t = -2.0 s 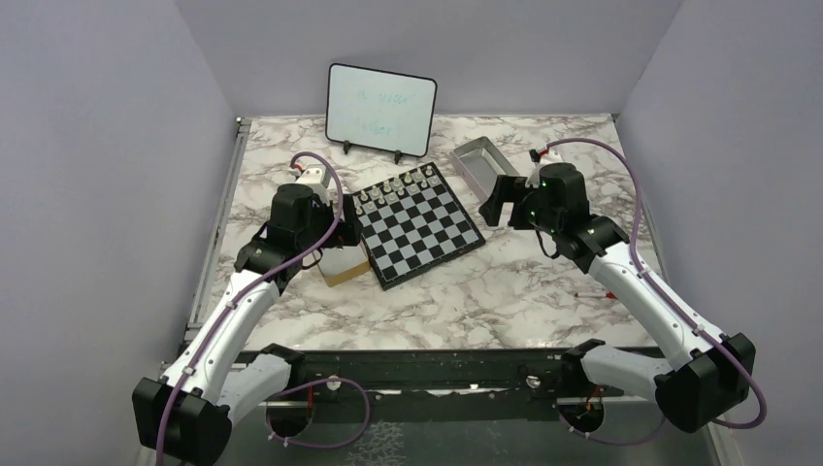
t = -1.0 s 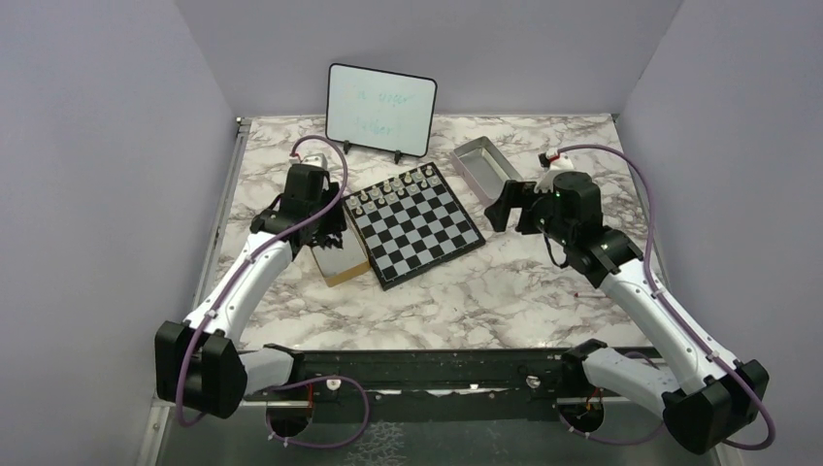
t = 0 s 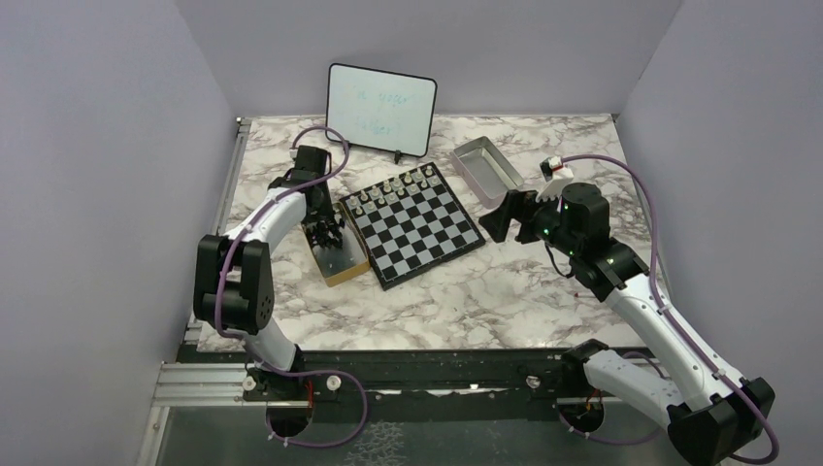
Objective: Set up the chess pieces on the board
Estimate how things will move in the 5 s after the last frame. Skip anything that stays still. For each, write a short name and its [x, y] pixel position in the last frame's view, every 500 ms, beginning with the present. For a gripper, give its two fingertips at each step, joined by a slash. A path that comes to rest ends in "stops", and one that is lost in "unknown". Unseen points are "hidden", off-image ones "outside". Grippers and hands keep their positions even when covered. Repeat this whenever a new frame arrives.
black chess piece: [328, 238] [328, 238] [328, 238] [327, 235] [322, 220] hidden hidden hidden [436, 250] stops
robot's left gripper: [315, 218]/[324, 216] [318, 222]/[325, 220] [319, 223]/[324, 222] [320, 220]/[322, 219] [325, 212]/[328, 211] [374, 218]/[377, 218] [409, 235]/[411, 236] [433, 242]/[435, 243] stops
robot's right gripper: [481, 218]/[513, 213] [481, 218]/[513, 213] [481, 218]/[513, 213] [481, 218]/[513, 214] [482, 219]/[514, 215] [486, 221]/[519, 217] [492, 222]/[526, 219] [495, 221]/[529, 217] stops

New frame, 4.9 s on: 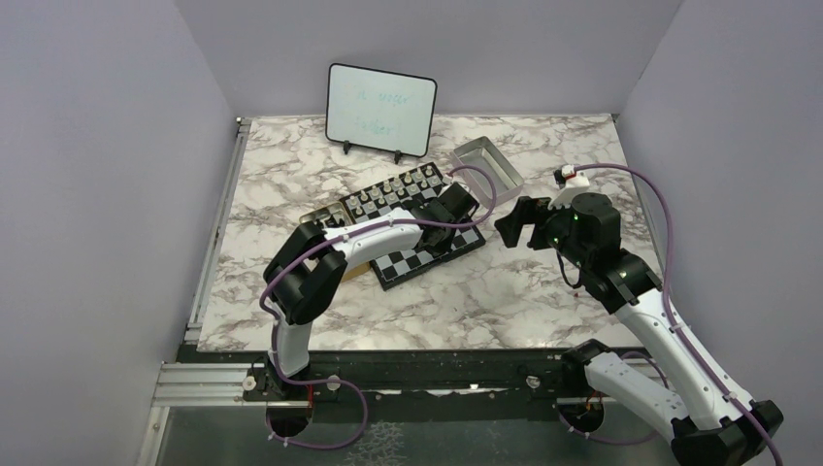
robot's left gripper: [437, 244]/[440, 245] [438, 243]/[441, 244] [433, 242]/[442, 246] [430, 233]/[448, 239] [383, 196]/[395, 197] [322, 197]/[330, 196] [329, 210]/[333, 210] [331, 221]/[335, 220] [334, 223]/[336, 222] [334, 223]/[336, 223] [330, 217]/[331, 217]

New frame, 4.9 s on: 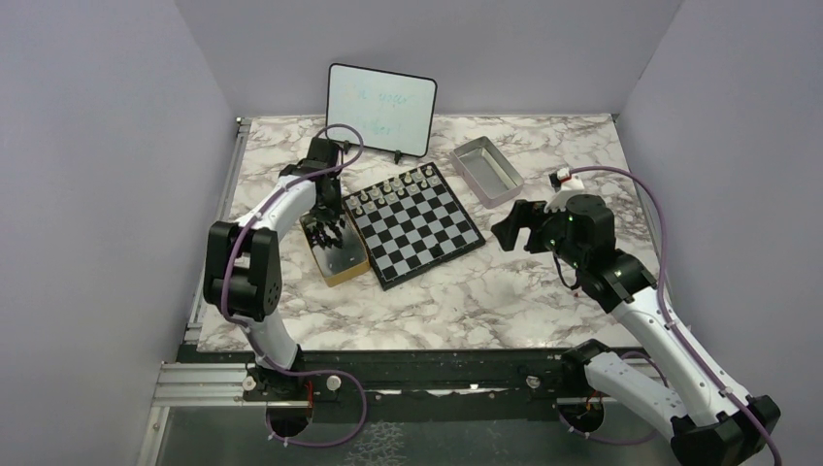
black chess pawn: [333, 223] [337, 221] [378, 250] [381, 258] stops
robot's left gripper: [332, 219]/[333, 219] [346, 217]/[347, 217] [383, 242]/[384, 242] [383, 256]/[384, 256] [383, 261]/[384, 261] [384, 261]/[385, 261] [382, 259]/[388, 261] [385, 235]/[391, 237] [344, 217]/[350, 217] [332, 214]/[337, 214] [334, 218]/[339, 217]

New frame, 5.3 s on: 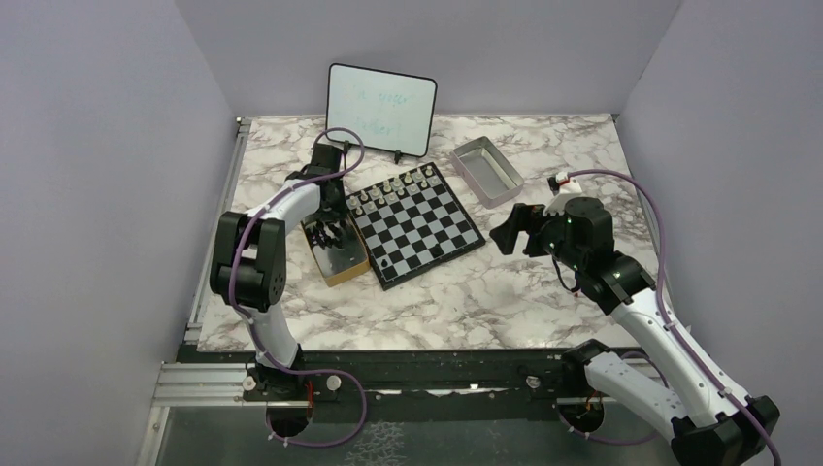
black chess pawn: [339, 225] [339, 225] [339, 225] [337, 223] [340, 220] [367, 226] [392, 240] [397, 248] [396, 254] stops
robot's left gripper: [336, 218]/[341, 217] [337, 221]/[341, 220] [337, 220]/[339, 220] [334, 221]/[336, 221] [337, 213]/[339, 213] [377, 223]/[378, 223] [396, 238]/[398, 238] [400, 247]/[401, 247] [396, 252]/[398, 253] stops

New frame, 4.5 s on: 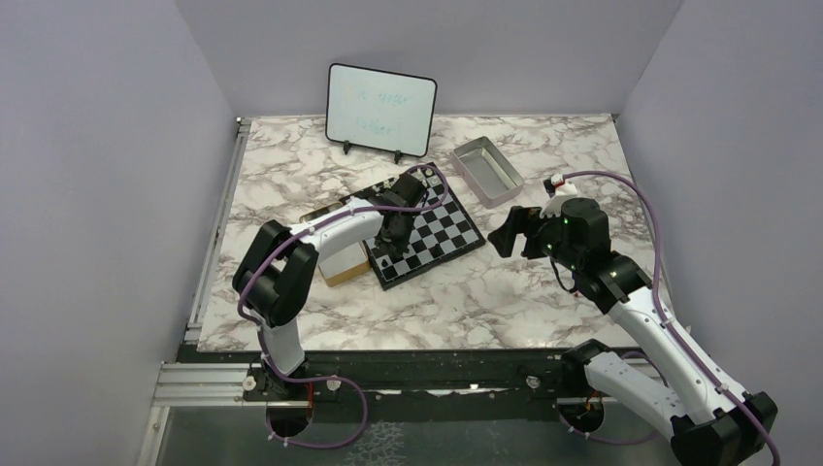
robot's left gripper: [395, 254]/[397, 254] [394, 254]/[397, 254] [394, 254]/[398, 255] [393, 253]/[399, 254] [392, 233]/[398, 234] [337, 211]/[344, 211] [314, 206]/[322, 205] [314, 212]/[319, 212] stops

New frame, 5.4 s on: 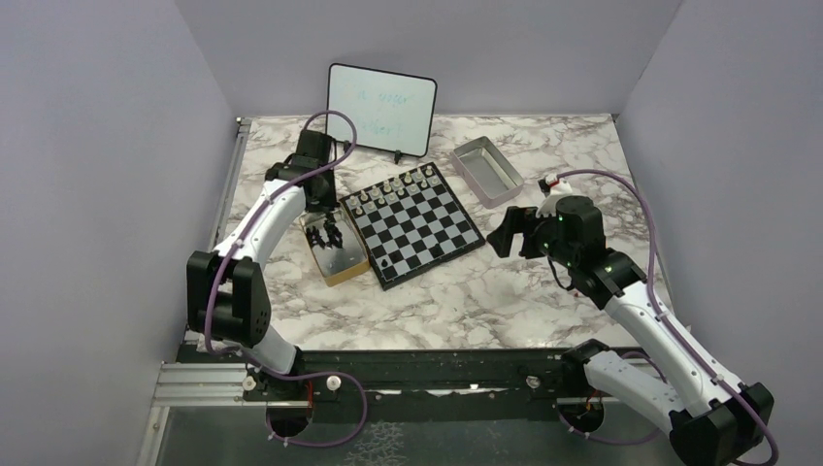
black chess piece: [321, 215] [372, 233] [399, 244] [410, 252] [413, 259] stops
robot's left gripper: [326, 208]/[328, 208] [383, 224]/[385, 225] [407, 234]/[408, 235] [413, 245]/[415, 246] [412, 255]/[414, 255] [414, 254]/[415, 254] [411, 254]/[417, 257] [410, 233]/[418, 236] [347, 213]/[355, 213] [329, 220]/[335, 220] [331, 228]/[336, 228]

